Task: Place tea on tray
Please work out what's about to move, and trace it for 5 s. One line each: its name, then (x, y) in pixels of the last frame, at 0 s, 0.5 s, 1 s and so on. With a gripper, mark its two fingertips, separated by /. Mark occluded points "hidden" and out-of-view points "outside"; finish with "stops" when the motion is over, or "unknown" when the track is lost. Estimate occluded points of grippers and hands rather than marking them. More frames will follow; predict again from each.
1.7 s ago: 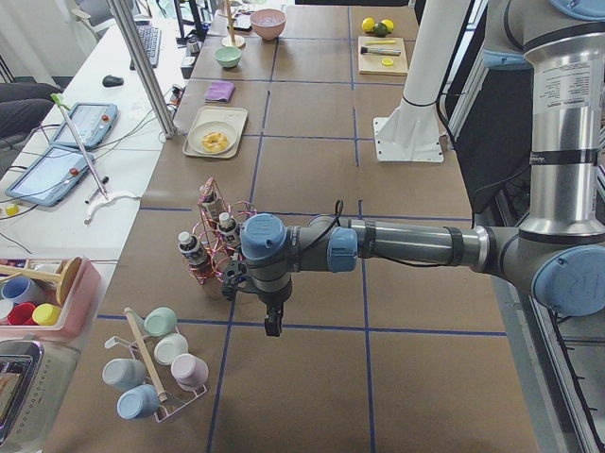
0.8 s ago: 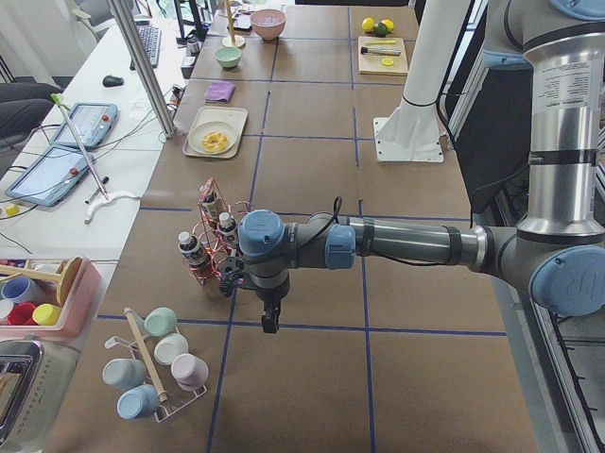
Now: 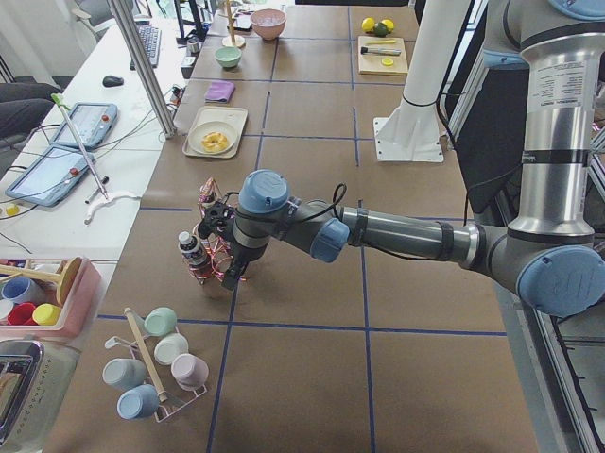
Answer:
robot's left gripper: (232, 286)/(248, 257) (233, 256)/(247, 229) (232, 239)/(242, 214) (229, 232)/(237, 211) (225, 227)/(233, 209) (224, 225)/(231, 210) (222, 226)/(228, 211) stops

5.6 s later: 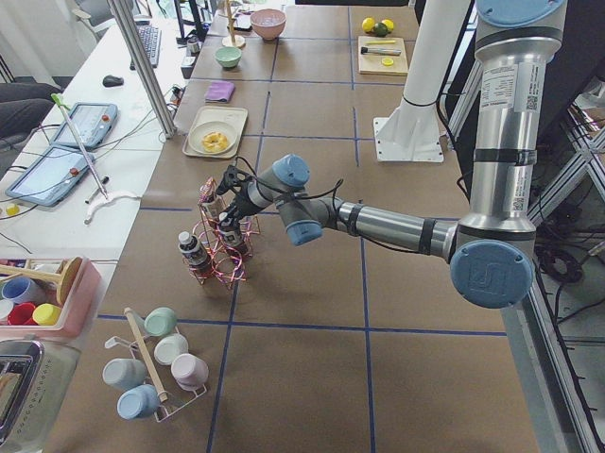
tea bottle with white cap: (233, 234) (230, 232) (227, 229) (226, 224) (228, 219) (233, 210) (243, 188) (254, 166) (263, 146) (272, 131) (280, 115)
robot's left gripper: (221, 226)/(226, 214) (220, 224)/(223, 215) (214, 216)/(217, 208) (212, 213)/(215, 204) (217, 209)/(221, 200) (219, 199)/(223, 189) (226, 184)/(229, 173) (243, 154)/(245, 144) (250, 128)/(251, 119) (268, 110)/(268, 103) (277, 97)/(277, 91)

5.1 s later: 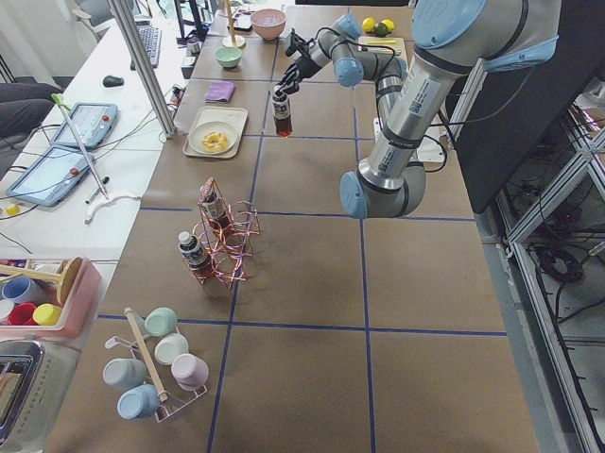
robot's left gripper: (276, 96)/(277, 90) (270, 95)/(271, 89) (271, 99)/(271, 94) (272, 101)/(272, 93) (277, 90)/(278, 74) (277, 110)/(280, 94) (270, 165)/(276, 147) (246, 235)/(257, 212) (245, 315)/(257, 283) (261, 327)/(268, 292) (260, 326)/(268, 291)
robot's right gripper: (305, 6)/outside (305, 6)/outside (305, 6)/outside (305, 6)/outside (305, 6)/outside (305, 5)/outside (305, 5)/outside (304, 4)/outside (300, 5)/outside (292, 13)/(290, 7) (286, 32)/(285, 27)

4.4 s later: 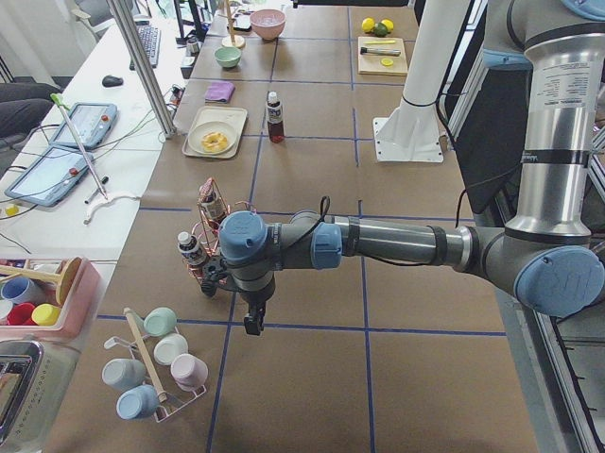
robot's right gripper: (294, 10)/(292, 3) (287, 26)/(286, 20) (280, 50)/(280, 43) (270, 69)/(273, 61) (269, 76)/(272, 67) (267, 84)/(270, 73) (261, 97)/(265, 85) (268, 101)/(269, 89) (273, 106)/(273, 94) stops

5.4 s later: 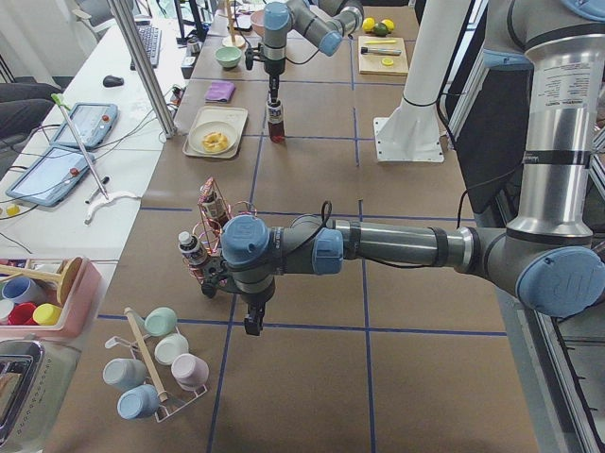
tea bottle with white cap: (275, 118) (273, 115) (249, 104) (227, 95) stops
robot's left gripper: (259, 328)/(266, 293) (258, 327)/(266, 292) (258, 326)/(266, 291) (256, 323)/(265, 289) (253, 320)/(262, 286) (251, 319)/(260, 285) (251, 319)/(261, 285) (252, 322)/(262, 288) (256, 326)/(264, 292) (262, 334)/(270, 299) (278, 343)/(284, 308)
robot's right gripper: (272, 104)/(272, 97) (269, 101)/(269, 95) (247, 83)/(247, 77) (218, 75)/(219, 70) (217, 79)/(218, 73) (219, 82)/(221, 77) (215, 79)/(219, 67) (216, 53)/(220, 42) (247, 26)/(246, 16) (281, 11)/(277, 2) (308, 9)/(304, 1)

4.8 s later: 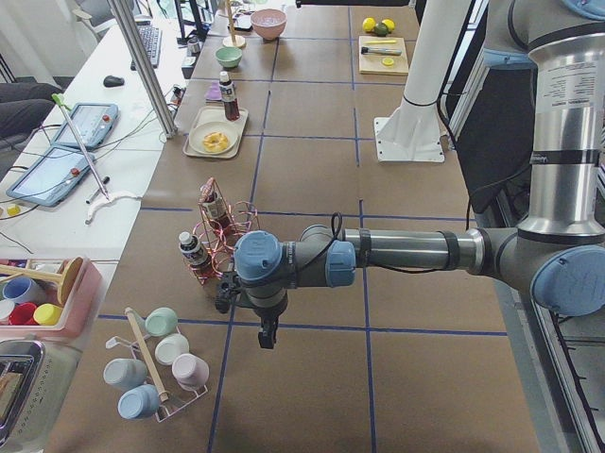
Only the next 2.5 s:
robot's right gripper: (298, 10)/(294, 1) (318, 9)/(314, 1) (327, 6)/outside stops

